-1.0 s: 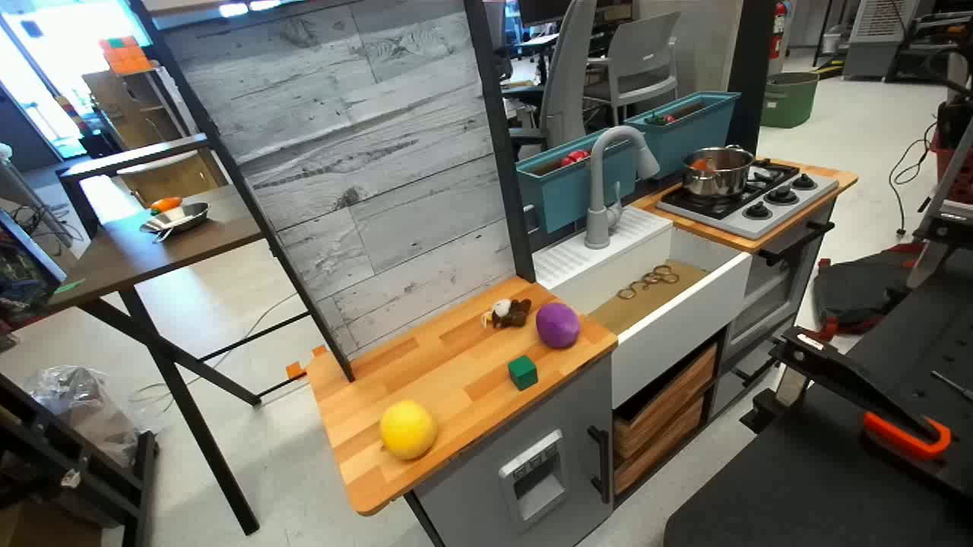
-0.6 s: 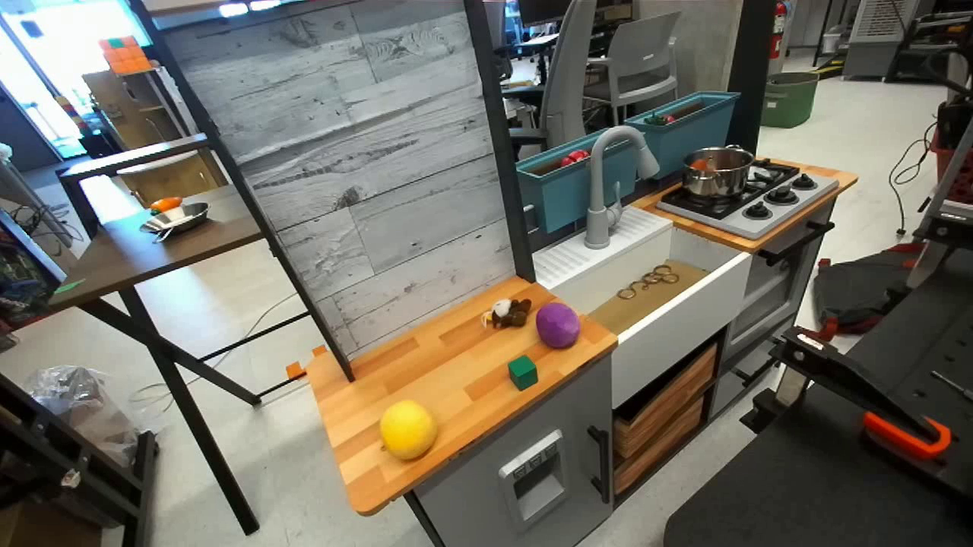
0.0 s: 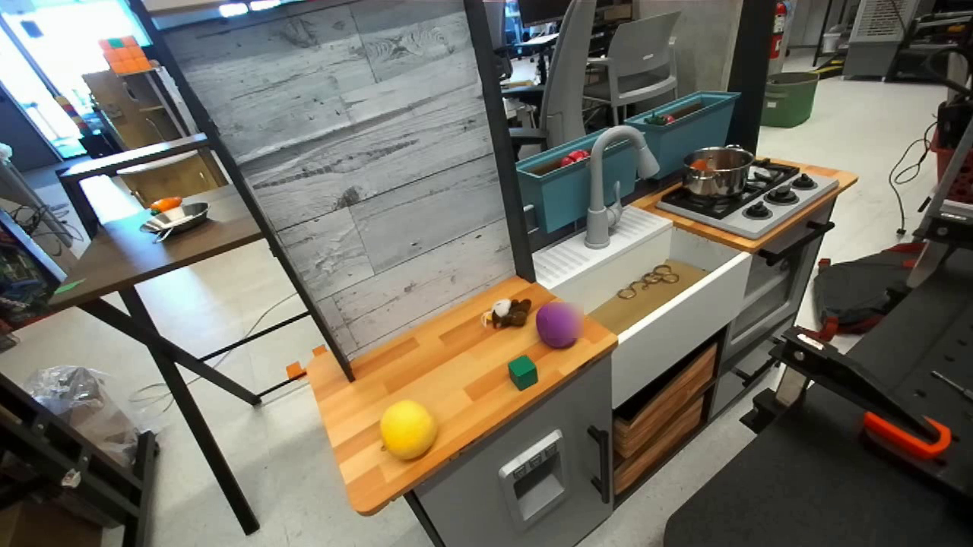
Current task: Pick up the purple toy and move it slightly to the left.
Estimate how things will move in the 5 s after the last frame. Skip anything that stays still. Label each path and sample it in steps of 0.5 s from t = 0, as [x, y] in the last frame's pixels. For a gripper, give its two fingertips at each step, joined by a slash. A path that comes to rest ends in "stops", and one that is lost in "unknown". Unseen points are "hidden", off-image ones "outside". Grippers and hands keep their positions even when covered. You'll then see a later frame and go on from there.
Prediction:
purple plush toy: [558, 325] [558, 325] [558, 325] [558, 325] [558, 325] [558, 325] [553, 323] [536, 317] [470, 305] [468, 334] [471, 349]
gripper: outside outside [782, 45]/[736, 75] [666, 181]/[618, 213] [629, 274]/[589, 312] [597, 297]/[558, 335] [579, 308]/[547, 336] [549, 310]/[533, 323] [479, 302]/[466, 309] [476, 329]/[464, 336] [482, 346]/[467, 355]

